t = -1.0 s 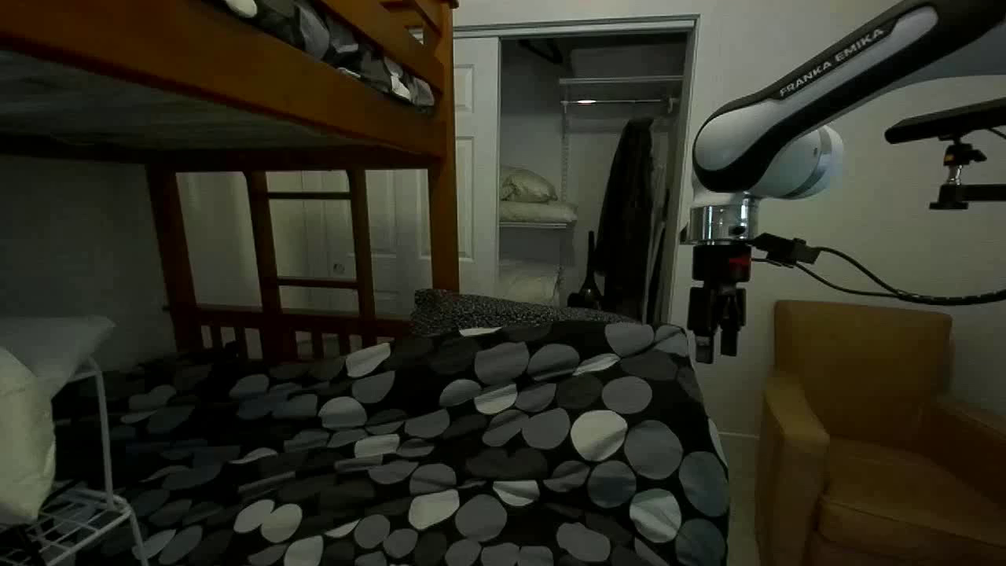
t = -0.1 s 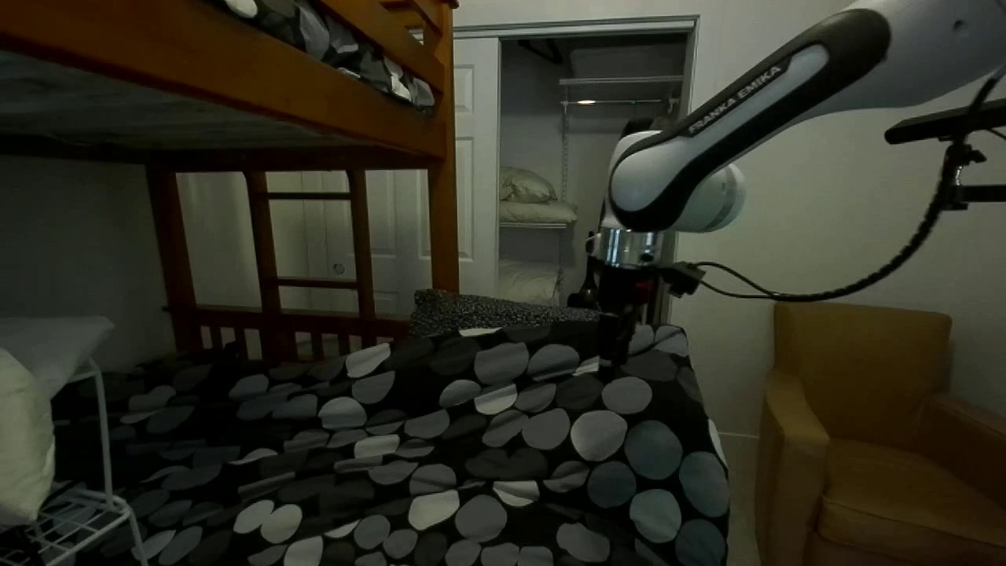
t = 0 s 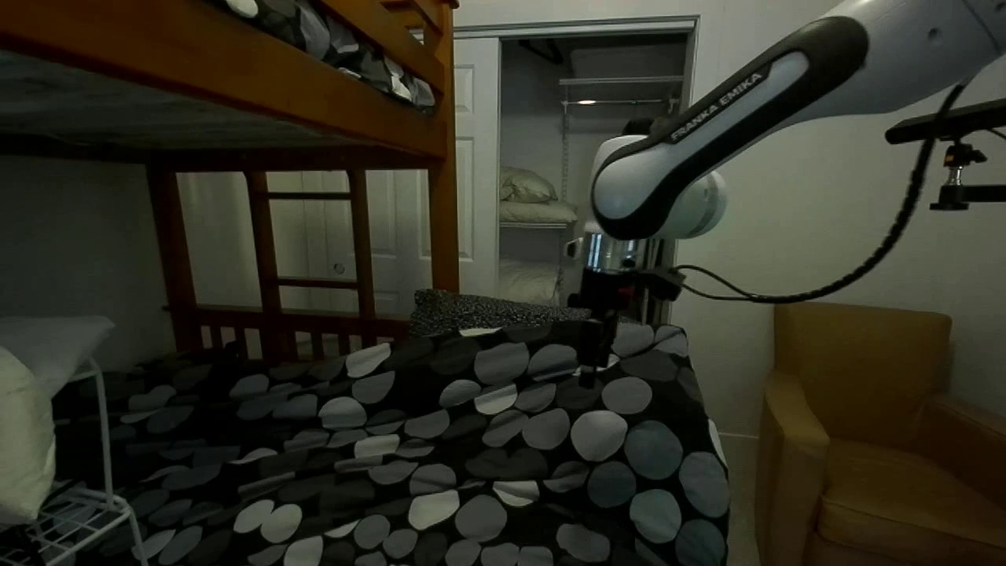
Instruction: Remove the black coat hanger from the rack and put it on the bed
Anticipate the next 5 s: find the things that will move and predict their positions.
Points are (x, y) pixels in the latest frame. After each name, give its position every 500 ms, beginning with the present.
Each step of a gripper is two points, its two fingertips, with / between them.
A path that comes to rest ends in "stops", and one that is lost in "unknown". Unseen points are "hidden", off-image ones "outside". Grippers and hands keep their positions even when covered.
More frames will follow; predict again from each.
gripper: (602, 368)/(590, 388) (460, 411)/(450, 445) (441, 410)/(421, 443) (296, 432)/(242, 469) (224, 470)/(157, 514) (184, 507)/(85, 540) (143, 558)/outside outside outside outside outside

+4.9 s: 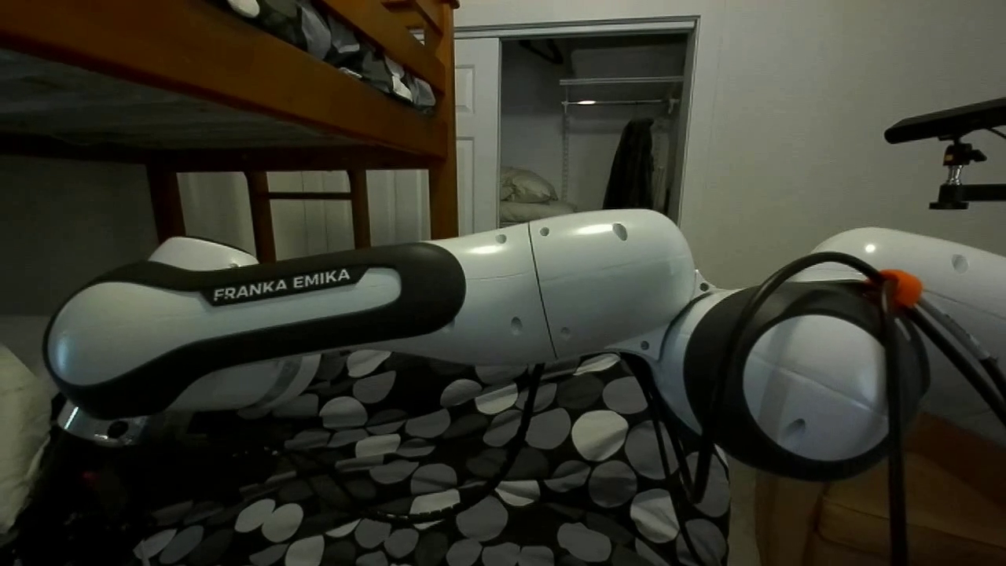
black coat hanger: hidden hidden hidden hidden hidden hidden hidden hidden (421, 481) (449, 435) (428, 446)
gripper: outside outside outside outside outside outside outside outside outside (500, 436)/(494, 435) (457, 409)/(452, 409)

